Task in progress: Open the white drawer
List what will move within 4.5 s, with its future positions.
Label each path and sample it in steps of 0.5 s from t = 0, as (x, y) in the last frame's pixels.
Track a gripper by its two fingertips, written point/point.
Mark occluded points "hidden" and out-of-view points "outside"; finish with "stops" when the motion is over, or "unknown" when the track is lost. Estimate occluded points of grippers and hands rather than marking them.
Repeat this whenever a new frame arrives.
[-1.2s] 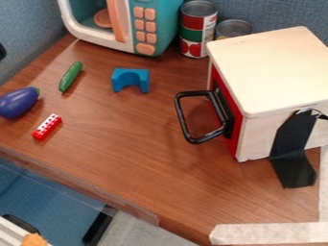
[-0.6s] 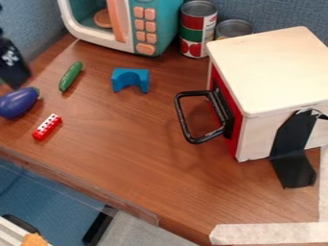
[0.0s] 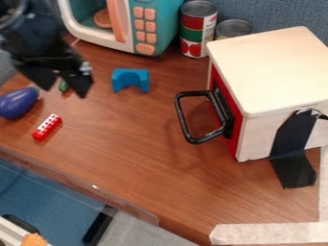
white drawer with red front and black handle: (251, 105) (251, 105) (251, 105) (251, 105) (248, 106) (240, 107) (222, 110) (200, 113) (187, 116) (185, 117)
black robot gripper: (47, 91)/(83, 98) (96, 106)/(133, 106) (136, 127)/(175, 122) (154, 132)/(192, 124) (165, 137)/(195, 128) (167, 142)/(179, 139) (148, 147)/(157, 144) (124, 151)/(134, 148) (103, 151)/(121, 146) (85, 143)/(122, 137)

